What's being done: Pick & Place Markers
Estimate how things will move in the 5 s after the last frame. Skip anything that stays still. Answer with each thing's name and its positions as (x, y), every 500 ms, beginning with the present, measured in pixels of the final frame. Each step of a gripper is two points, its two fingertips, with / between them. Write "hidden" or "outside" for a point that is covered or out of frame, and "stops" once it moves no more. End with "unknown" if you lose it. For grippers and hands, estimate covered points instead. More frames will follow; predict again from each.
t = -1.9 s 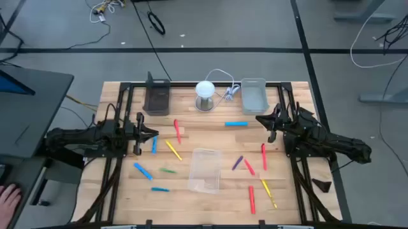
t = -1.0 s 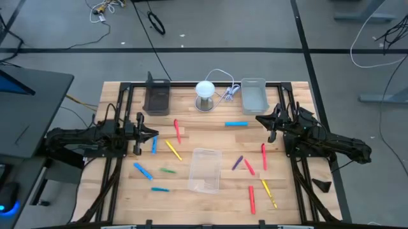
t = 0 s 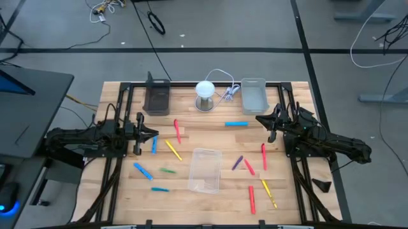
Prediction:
robot's left gripper: (159, 132)/(159, 134) (159, 133)/(159, 134) (161, 131)/(160, 135) (159, 123)/(162, 126) (156, 121)/(160, 124) (147, 127)/(152, 129) (143, 129)/(149, 130) (143, 126)/(149, 127) (145, 128)/(151, 128) (152, 138)/(158, 138) (147, 143)/(153, 143)

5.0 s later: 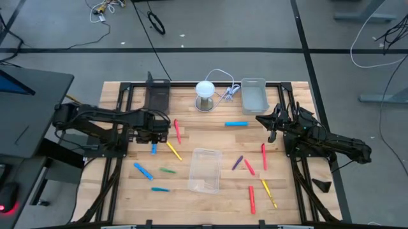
blue marker: (154, 142) (154, 143) (155, 144) (156, 146) (157, 148) (160, 152) (165, 160) (172, 166) (185, 166) (197, 167) (199, 169)
robot's left gripper: (147, 143)/(153, 143) (151, 145)/(156, 145) (151, 145)/(156, 145) (153, 146)/(155, 146) (155, 149)/(157, 148) (157, 157)/(160, 157) (161, 165)/(164, 165) (169, 168)/(172, 168) (184, 168)/(187, 168) (195, 168)/(198, 168) (196, 171)/(199, 171)

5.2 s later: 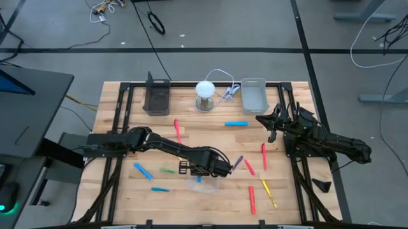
robot's left gripper: (197, 172)/(200, 172) (200, 171)/(203, 171) (195, 171)/(207, 172) (197, 170)/(210, 170) (194, 166)/(207, 167) (188, 165)/(201, 165) (174, 166)/(187, 165) (156, 172)/(168, 169) (145, 173)/(158, 170) (139, 172)/(152, 169) (136, 171)/(148, 168)

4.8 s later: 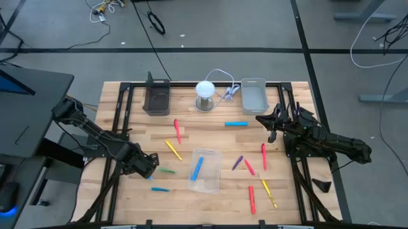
blue marker: (143, 171) hidden hidden hidden hidden hidden hidden hidden (140, 163) (138, 160) (134, 154)
robot's left gripper: (137, 171)/(149, 168) (136, 172)/(149, 169) (142, 177)/(154, 174) (142, 177)/(154, 174) (145, 176)/(151, 175) (146, 176)/(149, 176) (146, 177)/(149, 176) (144, 175)/(147, 175) (139, 171)/(142, 171) (132, 168)/(135, 168) (134, 163)/(137, 163)

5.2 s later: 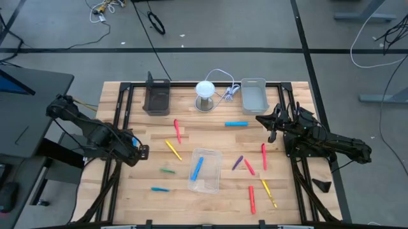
blue marker: (133, 152) (130, 148) (137, 148) (154, 150) (175, 156) (196, 161) (206, 164) (208, 166) (209, 167) stops
robot's left gripper: (132, 160)/(135, 160) (127, 157)/(130, 157) (133, 156)/(137, 156) (152, 156)/(155, 157) (176, 160)/(180, 161) (198, 168)/(201, 169) (202, 170)/(205, 170) (203, 171)/(206, 172) (206, 174)/(209, 174) (203, 175)/(206, 176) (201, 174)/(209, 176)

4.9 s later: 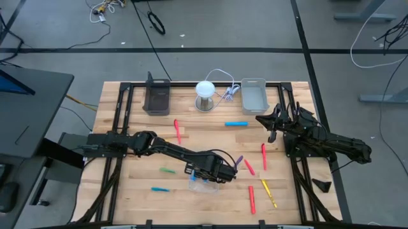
robot's left gripper: (202, 175)/(208, 176) (201, 174)/(210, 176) (201, 174)/(210, 176) (199, 174)/(209, 177) (189, 163)/(199, 167) (188, 161)/(198, 165) (188, 164)/(198, 167) (176, 163)/(185, 167) (159, 164)/(163, 173) (152, 163)/(151, 173) (155, 164)/(154, 174)

